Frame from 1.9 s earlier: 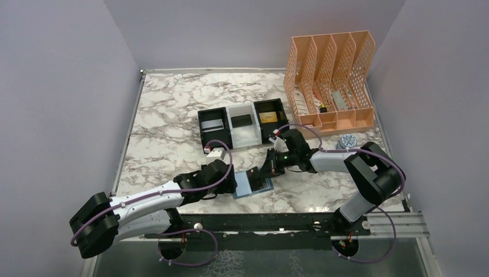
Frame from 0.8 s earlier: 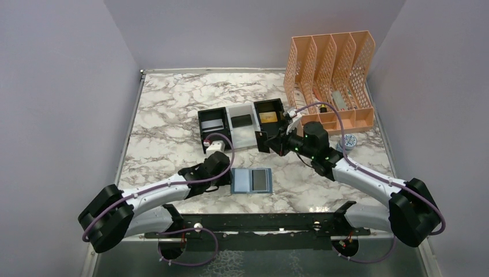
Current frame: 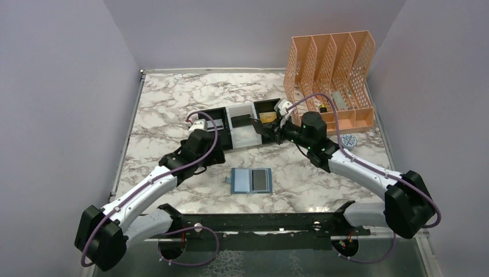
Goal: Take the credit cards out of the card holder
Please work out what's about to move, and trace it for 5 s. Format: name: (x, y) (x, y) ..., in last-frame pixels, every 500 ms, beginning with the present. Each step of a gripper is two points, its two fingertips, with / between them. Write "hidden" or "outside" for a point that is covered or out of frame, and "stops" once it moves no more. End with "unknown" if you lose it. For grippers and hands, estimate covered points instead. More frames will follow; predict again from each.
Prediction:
black credit card: (258, 125) (250, 124) (242, 122) (239, 122) hidden hidden hidden hidden (241, 119) stops
robot's left gripper: (201, 157)/(223, 154) (180, 147)/(203, 142) (173, 146)/(196, 141) (170, 146)/(194, 140) (169, 146)/(193, 140) (169, 147)/(193, 141) (169, 147)/(193, 141) (169, 147)/(193, 141) (171, 147)/(195, 141) (191, 144)/(213, 142) (230, 161)/(246, 163)
robot's right gripper: (261, 127)/(261, 127) (255, 117)/(255, 116) (248, 119)/(248, 118) (245, 116)/(245, 115) (241, 113)/(241, 112) (241, 114)/(241, 111) (241, 118)/(241, 113) (240, 122)/(241, 114) (240, 122)/(243, 113) (246, 130)/(264, 120) (264, 155)/(276, 155)

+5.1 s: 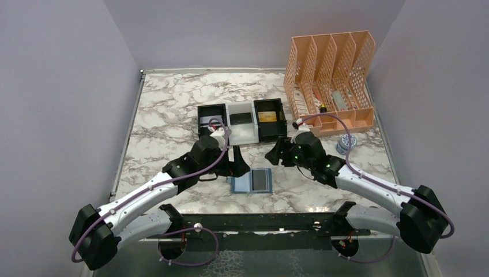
robot's left gripper: (233, 165)/(249, 167) (237, 172)/(251, 172) (242, 172)/(252, 172) (245, 175)/(253, 174) (248, 177)/(253, 176) (248, 179)/(250, 179) stops
robot's right gripper: (266, 155)/(279, 155) (269, 169)/(277, 170) (266, 178)/(269, 178) (263, 179)/(265, 179) stops

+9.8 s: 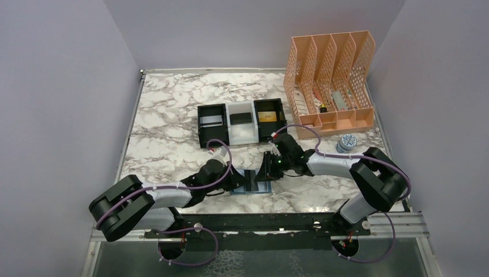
black credit card: (251, 181) (250, 181) (250, 180) (249, 180) (241, 176) (229, 166) (223, 157) (227, 152) (231, 147) (235, 149) (238, 148)
robot's left gripper: (248, 180)/(248, 180) (247, 181)/(247, 181) (247, 181)/(248, 181) (250, 181)/(250, 181) (240, 176)/(240, 176) (228, 168)/(228, 168) (219, 154)/(219, 154) (230, 156)/(230, 156) (230, 148)/(230, 148) (233, 150)/(233, 150) (235, 149)/(235, 149)
robot's right gripper: (256, 179)/(259, 179) (251, 175)/(254, 174) (254, 180)/(257, 180) (254, 179)/(257, 180) (256, 176)/(259, 175) (251, 175)/(254, 175) (245, 179)/(248, 179) (248, 168)/(252, 167) (264, 142)/(278, 140) (266, 146)/(273, 146) (253, 153)/(254, 150)

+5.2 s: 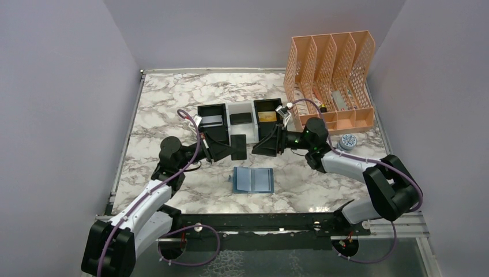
black credit card: (238, 147) (241, 148) (241, 149) (241, 150) (241, 151) (241, 150) (248, 140) (254, 129) (249, 123) (240, 120) (237, 120)
robot's left gripper: (236, 148)/(236, 148) (239, 149)/(239, 149) (239, 151)/(239, 151) (239, 151)/(239, 151) (239, 152)/(239, 152) (236, 153)/(240, 154) (222, 142)/(236, 143) (187, 140)/(210, 139) (171, 140)/(195, 135) stops
robot's right gripper: (252, 151)/(252, 149) (247, 154)/(247, 152) (245, 151)/(244, 151) (244, 151)/(244, 151) (241, 149)/(241, 149) (242, 148)/(242, 148) (251, 144)/(252, 143) (258, 132)/(258, 131) (248, 118)/(248, 117) (241, 112)/(242, 111) (241, 114)/(242, 113)

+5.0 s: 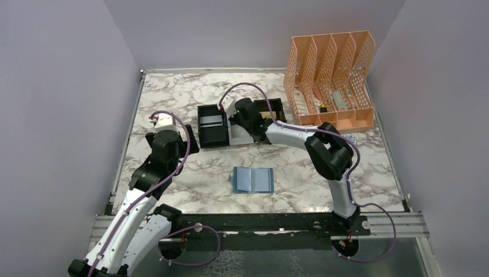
robot's left gripper: (168, 142)/(192, 137) (168, 142)/(193, 137) (168, 142)/(192, 137) (168, 142)/(192, 137) (169, 143)/(193, 138) (169, 143)/(193, 138) (169, 143)/(193, 138) (170, 143)/(195, 139) (180, 142)/(203, 140) (213, 152)/(230, 153) (225, 169)/(240, 171)
robot's right gripper: (241, 114)/(242, 113) (241, 112)/(241, 111) (240, 113)/(241, 112) (240, 114)/(241, 111) (240, 118)/(243, 110) (240, 121)/(244, 111) (238, 123)/(243, 109) (238, 125)/(244, 111) (246, 119)/(265, 105) (256, 157)/(271, 155) (260, 168)/(267, 169)

